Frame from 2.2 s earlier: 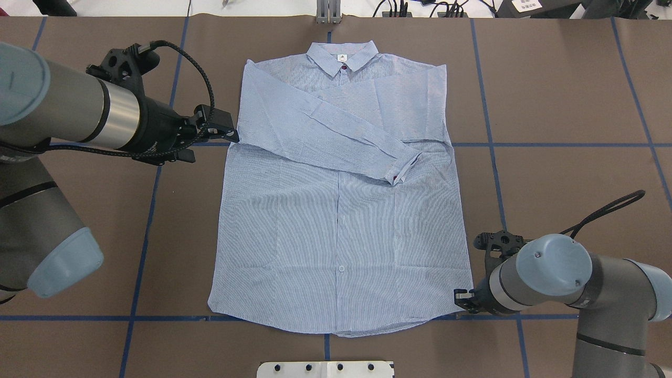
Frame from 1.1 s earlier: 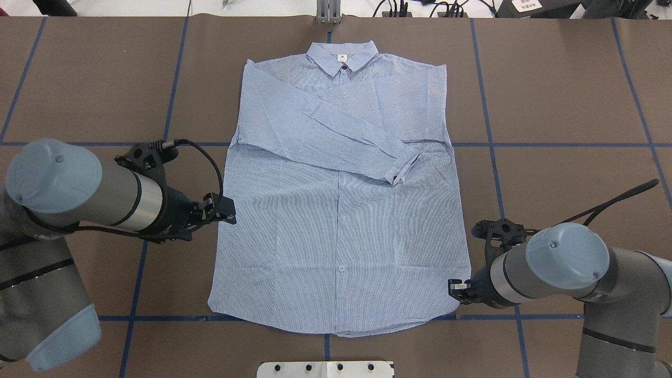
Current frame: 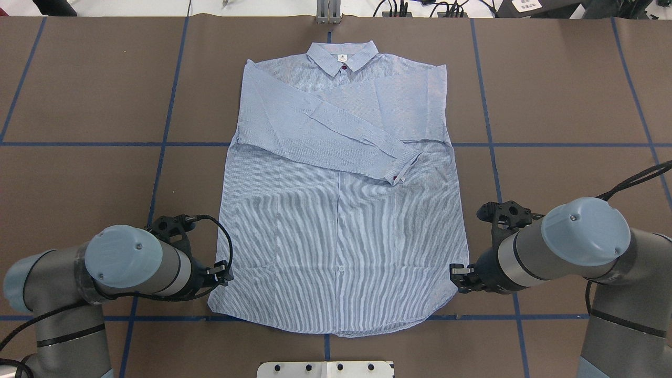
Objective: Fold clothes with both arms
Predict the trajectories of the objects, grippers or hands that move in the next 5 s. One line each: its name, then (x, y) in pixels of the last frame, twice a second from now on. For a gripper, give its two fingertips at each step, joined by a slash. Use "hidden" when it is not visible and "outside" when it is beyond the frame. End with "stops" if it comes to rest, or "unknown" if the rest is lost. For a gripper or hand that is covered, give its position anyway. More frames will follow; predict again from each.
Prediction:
light blue striped shirt: (341, 194) (341, 193) (341, 192) (340, 192) (340, 192) (340, 191) (340, 190) (340, 190) (340, 194) (336, 206) (333, 218)
robot's left gripper: (192, 291)/(226, 280) (202, 296)/(226, 289) (202, 298)/(225, 290) (204, 302)/(226, 294) (204, 304)/(225, 297) (209, 303)/(222, 298) (214, 301)/(219, 300) (214, 299)/(215, 299) (212, 301)/(212, 300) (201, 320)/(202, 320) (185, 337)/(185, 337)
robot's right gripper: (461, 287)/(461, 288) (463, 283)/(464, 283) (469, 276)/(469, 276) (469, 276)/(469, 276) (469, 276)/(470, 276) (470, 275)/(471, 275) (471, 274)/(471, 274) (473, 270)/(473, 270) (471, 277)/(471, 277) (471, 298)/(471, 298) (484, 306)/(485, 306)

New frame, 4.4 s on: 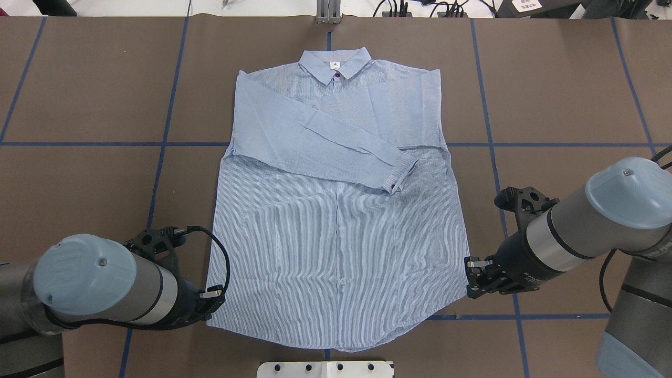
light blue striped shirt: (337, 203) (334, 215) (331, 225) (331, 222) (331, 219) (331, 218) (330, 211) (328, 203) (327, 189) (330, 172) (330, 162)
robot's left gripper: (207, 313)/(207, 313) (187, 334)/(188, 333) (182, 338)/(183, 338) (183, 338)/(184, 338) (184, 336)/(185, 336) (185, 326)/(186, 326) (180, 307)/(181, 307) (187, 296)/(187, 296) (180, 268)/(180, 268) (196, 220)/(197, 219) (193, 170)/(194, 170)
robot's right gripper: (470, 292)/(470, 292) (480, 305)/(481, 305) (490, 305)/(490, 305) (492, 300)/(492, 300) (493, 296)/(493, 296) (492, 294)/(492, 294) (491, 281)/(492, 281) (481, 259)/(481, 259) (478, 240)/(478, 240) (469, 199)/(469, 199) (460, 148)/(460, 148)

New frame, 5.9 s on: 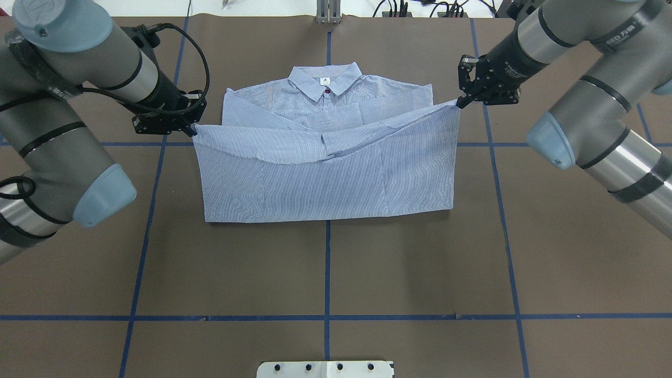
robot's left gripper: (198, 116)/(199, 116) (191, 92)/(191, 92) (198, 86)/(199, 86) (210, 98)/(211, 98) (209, 105)/(210, 105) (203, 109)/(204, 109) (204, 109)/(204, 109) (203, 108)/(205, 108) (180, 100)/(210, 87) (173, 96)/(210, 80) (174, 94)/(211, 78)
robot's right gripper: (446, 88)/(446, 88) (443, 72)/(443, 72) (445, 73)/(445, 73) (436, 89)/(436, 89) (435, 95)/(435, 95) (440, 96)/(441, 96) (441, 91)/(441, 91) (437, 88)/(438, 88) (435, 85)/(465, 97) (437, 137)/(472, 149) (426, 178)/(460, 187)

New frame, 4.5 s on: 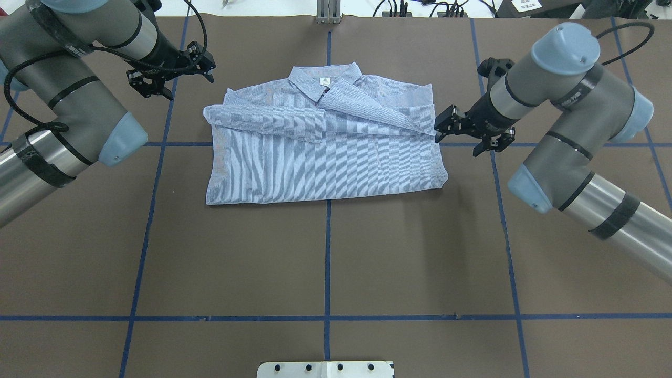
light blue striped shirt: (326, 140) (326, 140) (326, 140) (326, 140) (326, 140) (325, 141) (355, 172) (386, 217) (400, 243) (404, 248) (404, 248)
robot's left gripper: (173, 96)/(210, 80) (174, 94)/(211, 78) (173, 94)/(211, 77) (173, 94)/(210, 78) (173, 94)/(210, 77) (172, 94)/(210, 77) (168, 94)/(208, 77) (164, 99)/(204, 82) (183, 119)/(222, 104) (232, 172)/(269, 157) (249, 199)/(282, 184)
robot's right gripper: (437, 137)/(472, 149) (426, 178)/(460, 187) (427, 179)/(454, 186) (426, 172)/(452, 178) (428, 172)/(449, 177) (436, 177)/(437, 177) (468, 212)/(468, 212) (477, 313)/(478, 313) (473, 331)/(483, 332) (446, 237)/(482, 249) (443, 211)/(483, 226)

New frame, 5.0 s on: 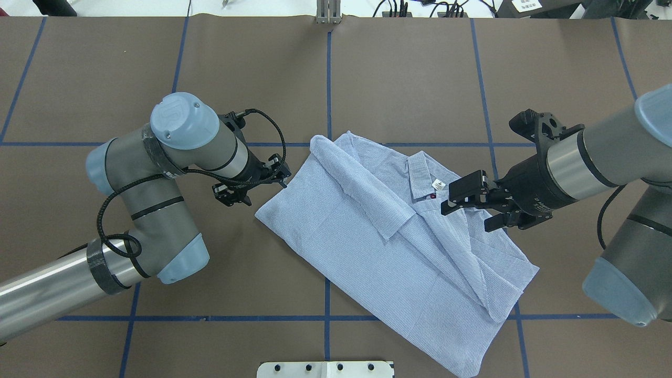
robot's left gripper: (251, 200)/(283, 185) (258, 211)/(286, 197) (258, 213)/(283, 201) (269, 209)/(273, 207) (271, 208)/(271, 208) (255, 212)/(271, 205) (248, 214)/(273, 202) (248, 215)/(273, 203) (250, 217)/(273, 206) (256, 218)/(271, 211) (265, 214)/(266, 213)
robot's right gripper: (443, 211)/(483, 226) (442, 210)/(482, 225) (442, 209)/(482, 225) (443, 208)/(482, 224) (445, 205)/(484, 220) (445, 204)/(485, 220) (445, 203)/(485, 219) (446, 203)/(485, 219) (447, 200)/(487, 217) (449, 197)/(488, 214) (451, 194)/(490, 211)

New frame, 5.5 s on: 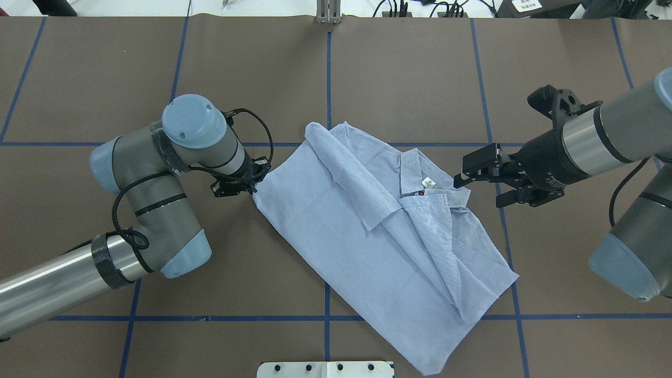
light blue striped shirt: (388, 239) (347, 212) (341, 192) (340, 186) stops
robot's left gripper: (251, 188)/(252, 188) (239, 125)/(240, 124) (273, 81)/(273, 80) (282, 68)/(283, 67) (270, 66)/(285, 55) (213, 87)/(244, 69) (156, 118)/(192, 103) (146, 127)/(182, 113) (148, 130)/(184, 115) (152, 131)/(188, 116) (153, 133)/(189, 119)
robot's right gripper: (455, 184)/(494, 202) (452, 169)/(490, 188) (452, 162)/(490, 180) (453, 158)/(492, 176) (450, 155)/(488, 172) (409, 164)/(451, 175) (361, 157)/(402, 159) (339, 157)/(376, 151) (324, 161)/(361, 154) (334, 170)/(369, 163) (348, 171)/(384, 164)

